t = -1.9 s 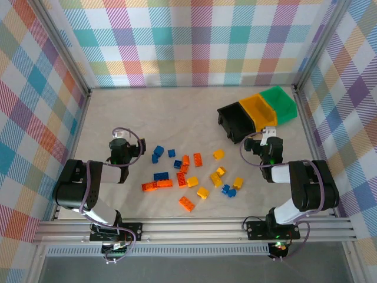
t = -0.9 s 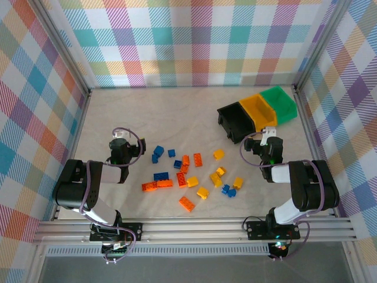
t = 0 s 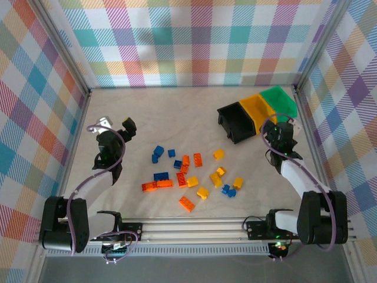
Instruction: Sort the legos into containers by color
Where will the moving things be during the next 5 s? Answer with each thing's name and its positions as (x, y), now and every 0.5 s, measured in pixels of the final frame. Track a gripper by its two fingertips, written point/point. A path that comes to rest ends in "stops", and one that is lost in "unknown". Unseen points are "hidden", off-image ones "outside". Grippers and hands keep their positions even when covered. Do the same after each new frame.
joined black, yellow and green bins: (257, 114) (257, 114) (257, 114) (253, 116) (242, 118) (231, 121) (220, 123) (213, 127) (198, 130) (193, 129) (193, 127)
blue square brick: (158, 151) (158, 151) (158, 151) (158, 151) (158, 151) (158, 151) (158, 151) (157, 151) (152, 150) stops
robot's left gripper: (108, 129)/(126, 119) (107, 135)/(115, 120) (137, 130)/(148, 119) (141, 131)/(151, 120) (136, 135)/(146, 124) (171, 121)/(183, 116) (177, 125)/(185, 124) (178, 126)/(179, 126) (157, 132)/(158, 132) (153, 132)/(154, 132) (155, 126)/(157, 126)
robot's right gripper: (270, 124)/(286, 137) (257, 117)/(272, 129) (224, 122)/(242, 127) (204, 126)/(221, 130) (172, 123)/(189, 126) (211, 121)/(228, 127) (222, 127)/(240, 133) (228, 126)/(245, 133) (228, 127)/(245, 133) (226, 128)/(243, 134) (225, 129)/(242, 135)

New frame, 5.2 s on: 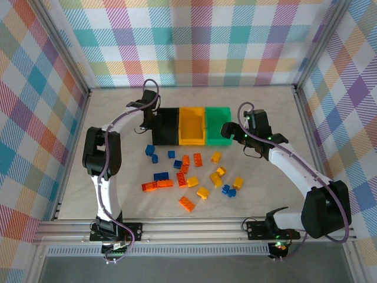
yellow square brick: (216, 157) (216, 157) (216, 157) (216, 157) (217, 158) (217, 133) (216, 121) hidden hidden hidden hidden
robot's left gripper: (153, 126)/(155, 126) (150, 130)/(152, 130) (143, 125)/(162, 120) (143, 147)/(159, 137) (143, 148)/(159, 138) (136, 154)/(152, 143) (130, 159)/(145, 147) (148, 161)/(162, 156) (147, 159)/(157, 157) (148, 159)/(158, 158) (150, 160)/(154, 159)
robot's right gripper: (225, 130)/(241, 135) (224, 130)/(241, 136) (217, 140)/(234, 144) (209, 153)/(222, 154) (214, 154)/(221, 156) (214, 121)/(221, 122) (210, 120)/(221, 121) (210, 120)/(225, 122) stops

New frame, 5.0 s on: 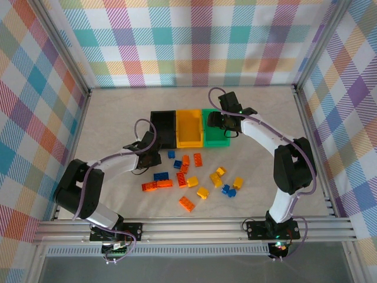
yellow square brick: (192, 182) (192, 182) (192, 182) (192, 182) (192, 182) (192, 182) hidden hidden (211, 126) stops
robot's left gripper: (150, 160)/(154, 159) (155, 136)/(159, 135) (158, 126)/(164, 124) (152, 127)/(171, 119) (146, 159)/(164, 150) (141, 163)/(158, 154) (140, 162)/(157, 153) (140, 163)/(157, 154) (136, 165)/(154, 155) (138, 159)/(156, 152) (141, 155)/(152, 152)
robot's right gripper: (211, 121)/(225, 123) (212, 125)/(226, 127) (216, 131)/(230, 133) (216, 139)/(231, 141) (194, 175)/(208, 170) (187, 185)/(200, 179) (190, 182)/(198, 179) (211, 131)/(219, 131) (209, 122)/(223, 123) stops

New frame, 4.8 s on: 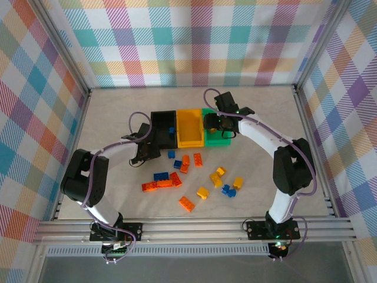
long orange brick: (198, 160) (198, 160) (198, 160) (198, 160) hidden (198, 160) (198, 160) (195, 149) (191, 131) (190, 127) hidden
robot's left gripper: (138, 158)/(154, 153) (142, 155)/(151, 153) (151, 132)/(159, 128) (155, 127)/(167, 123) (151, 133)/(170, 125) (139, 157)/(158, 148) (139, 158)/(157, 148) (140, 159)/(158, 150) (140, 163)/(159, 155) (157, 164)/(175, 161) (181, 155)/(192, 155)
robot's right gripper: (207, 123)/(222, 124) (208, 123)/(222, 124) (210, 128)/(225, 129) (213, 133)/(228, 134) (197, 157)/(211, 155) (193, 161)/(205, 158) (196, 162)/(202, 160) (191, 146)/(197, 144) (187, 126)/(196, 125) (189, 128)/(203, 127) (212, 136)/(226, 136)

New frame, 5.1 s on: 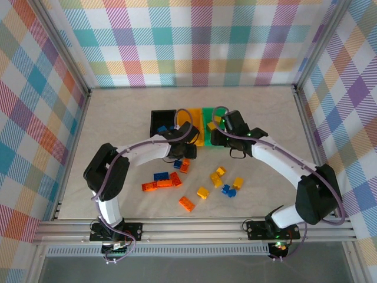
yellow square brick: (203, 193) (203, 193) (203, 193) (203, 193) (203, 193) (203, 193) (203, 193) (203, 188) (206, 165) (210, 142) (211, 134)
small orange brick: (186, 160) (186, 160) hidden hidden (195, 133) stops
robot's left gripper: (181, 153)/(192, 154) (182, 159)/(191, 161) (185, 157)/(190, 157) (190, 124)/(195, 123) (190, 127)/(197, 127) (182, 128)/(201, 127) (149, 152)/(169, 147) (140, 158)/(160, 151) (140, 157)/(160, 150) (144, 159)/(163, 152) (151, 161)/(171, 158)
robot's right gripper: (214, 137)/(228, 138) (218, 136)/(232, 137) (219, 135)/(232, 136) (219, 137)/(233, 139) (218, 142)/(232, 143) (207, 160)/(220, 158) (194, 193)/(206, 185) (198, 195)/(204, 190) (203, 154)/(209, 152) (210, 125)/(216, 125) (206, 125)/(221, 125)

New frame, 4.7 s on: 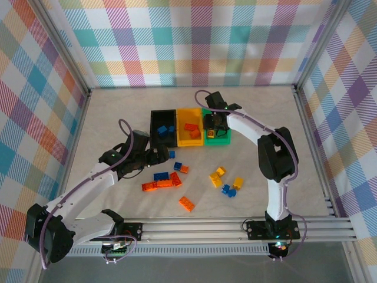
long orange brick: (187, 204) (187, 204) (187, 204) (187, 204) hidden hidden hidden hidden hidden (190, 123) (190, 123)
robot's left gripper: (145, 160)/(164, 153) (167, 171)/(188, 174) (181, 196)/(197, 209) (180, 198)/(194, 210) (181, 199)/(191, 208) (175, 156)/(188, 158) (182, 124)/(195, 123) (184, 121)/(201, 119) (183, 122)/(203, 118) (148, 150)/(168, 144) (138, 157)/(157, 149)
robot's right gripper: (207, 125)/(218, 125) (209, 128)/(225, 128) (214, 139)/(230, 140) (216, 138)/(232, 139) (218, 137)/(234, 138) (218, 136)/(234, 138) (218, 137)/(234, 138) (218, 136)/(235, 137) (207, 148)/(221, 146) (179, 170)/(192, 162) (178, 171)/(191, 163)

